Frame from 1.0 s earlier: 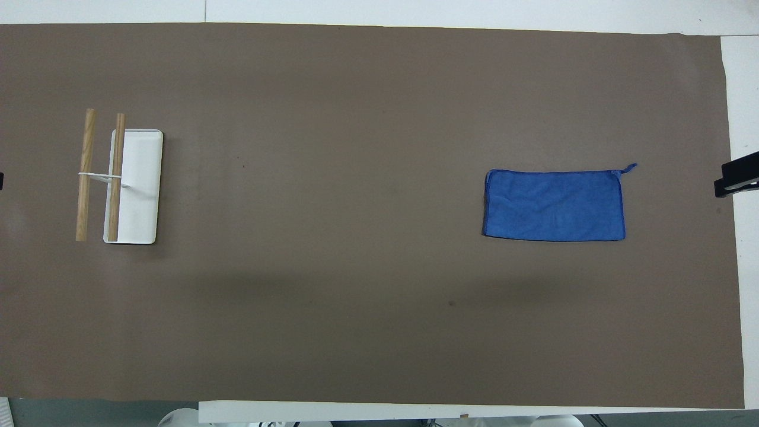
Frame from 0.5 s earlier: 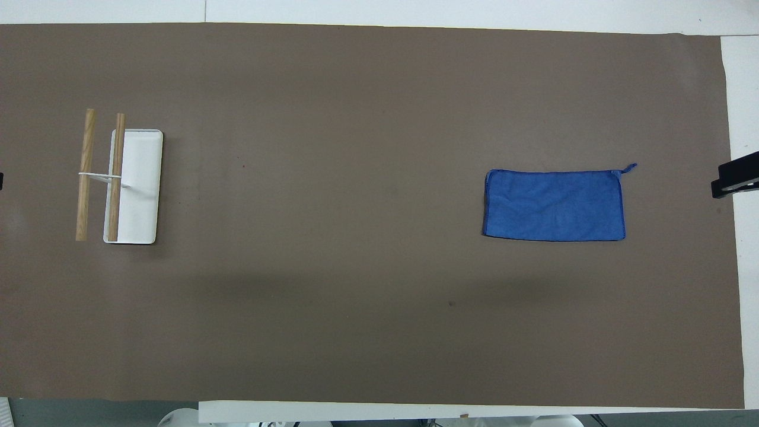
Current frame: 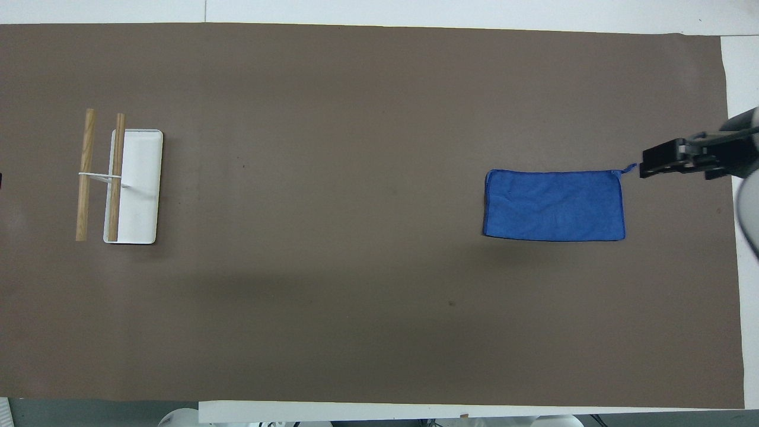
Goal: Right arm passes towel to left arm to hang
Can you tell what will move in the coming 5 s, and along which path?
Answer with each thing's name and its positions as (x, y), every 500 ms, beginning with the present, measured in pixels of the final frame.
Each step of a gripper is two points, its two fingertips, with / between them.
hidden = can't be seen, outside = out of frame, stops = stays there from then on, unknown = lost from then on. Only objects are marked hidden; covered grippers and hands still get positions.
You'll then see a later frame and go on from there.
blue towel: (554, 205) (554, 205) (554, 205) (554, 205) (554, 204) (528, 192) (450, 202) (341, 229) (279, 227) (246, 233) (242, 235)
robot's left gripper: outside outside outside outside outside outside outside (90, 170)/(32, 194) (148, 168)/(98, 202) (182, 168)/(145, 213) (230, 192)/(193, 234)
robot's right gripper: (706, 172)/(644, 171) (601, 192)/(555, 192) (577, 204)/(541, 205) (570, 208)/(541, 210) (556, 207)/(553, 208) (547, 192)/(544, 192) (454, 188)/(451, 187) (354, 210)/(351, 207) (292, 209)/(291, 205) (269, 216)/(268, 212) (264, 219)/(263, 215)

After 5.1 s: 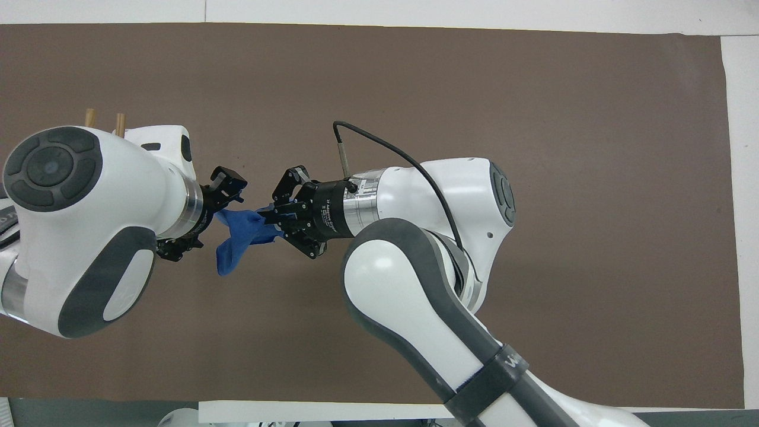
blue towel: (242, 235) (242, 235) (238, 238) (212, 211) (155, 166) (117, 174) (106, 158) (95, 153) (90, 151) (91, 151) (105, 148)
robot's left gripper: (231, 196)/(195, 237) (235, 198)/(200, 235) (224, 213)/(217, 221) (206, 200)/(204, 201) (111, 148)/(109, 149) (76, 137)/(75, 138) (27, 127)/(27, 128) (12, 129)/(10, 131) (2, 126)/(1, 128) outside (42, 143)/(41, 146)
robot's right gripper: (264, 219)/(263, 215) (264, 219)/(263, 215) (260, 224)/(258, 220) (265, 233)/(257, 211) (377, 213)/(334, 186) (556, 170)/(501, 165) (693, 169)/(622, 164) outside/(688, 181) outside/(710, 190) outside/(701, 182) outside/(691, 186)

